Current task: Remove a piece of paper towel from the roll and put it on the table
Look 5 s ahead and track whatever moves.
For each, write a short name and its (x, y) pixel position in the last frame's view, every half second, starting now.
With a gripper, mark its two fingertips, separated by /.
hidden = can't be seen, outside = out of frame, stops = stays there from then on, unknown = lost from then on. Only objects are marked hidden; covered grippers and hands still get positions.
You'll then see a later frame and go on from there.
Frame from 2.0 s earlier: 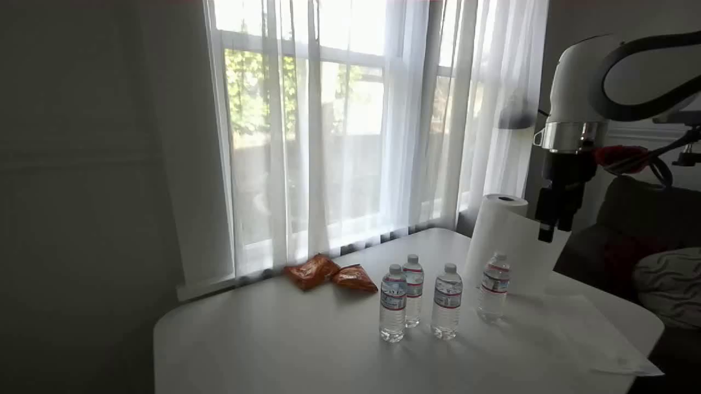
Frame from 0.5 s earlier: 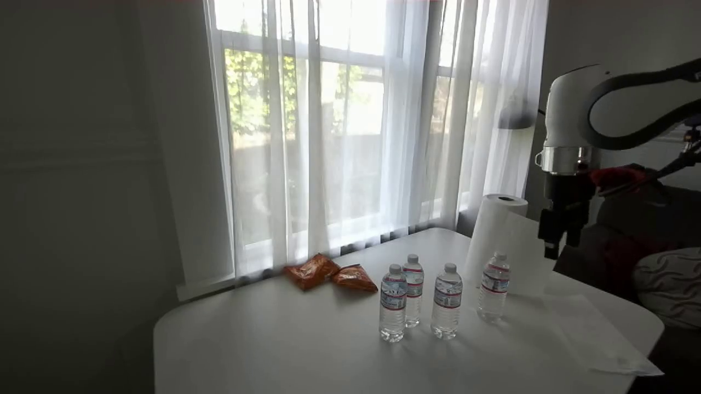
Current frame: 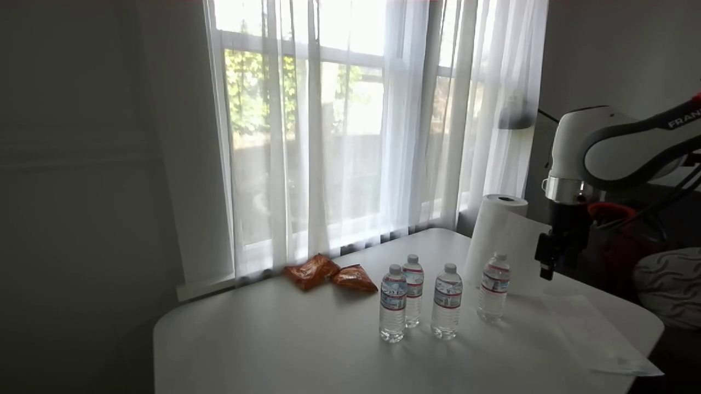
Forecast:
white paper towel sheet: (595, 334) (595, 334) (595, 334) (595, 334) (595, 334) (594, 331) (591, 324) (589, 318) (590, 309) (595, 299) (599, 294)
gripper: (569, 267)/(547, 277) (577, 278)/(553, 289) (575, 297)/(551, 308) (575, 313)/(551, 325) (577, 318)/(553, 330) (575, 322)/(548, 332) (562, 326)/(546, 331) (556, 321)/(555, 321) (562, 308)/(562, 308) (567, 300)/(567, 300) (583, 291)/(583, 291)

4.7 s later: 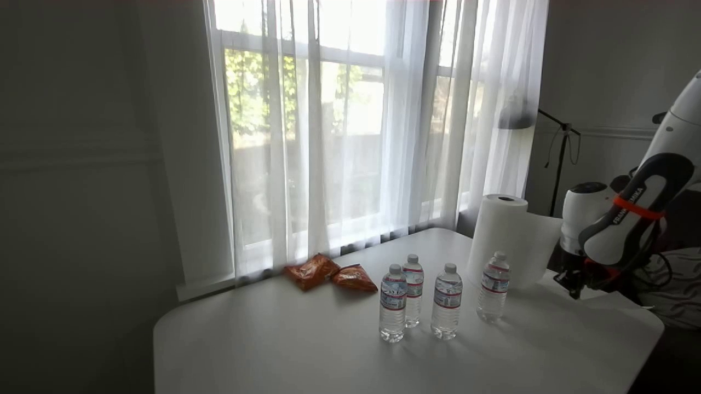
white paper towel sheet: (597, 296) (601, 292) (605, 289) (613, 285) (619, 286) (625, 296) (624, 309) (611, 325) (594, 343) (584, 352) (573, 362)
gripper: (574, 296)/(574, 297) (587, 289)/(587, 289) (598, 293)/(598, 293) (611, 293)/(611, 293) (617, 283)/(616, 283) (596, 283)/(596, 283) (603, 296)/(602, 296) (575, 302)/(574, 302) (565, 314)/(564, 314) (557, 327)/(557, 327) (546, 327)/(540, 325)

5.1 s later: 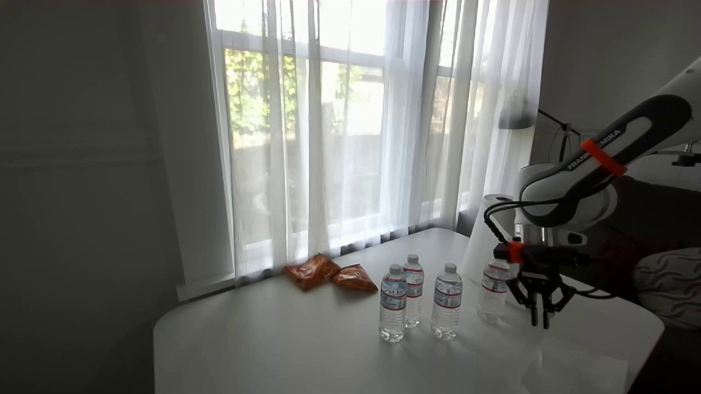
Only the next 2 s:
white paper towel sheet: (572, 363) (589, 370) stops
gripper: (546, 327)/(537, 325) (548, 310)/(516, 300) (566, 281)/(523, 271) (587, 262)/(550, 256) (605, 248)/(578, 249)

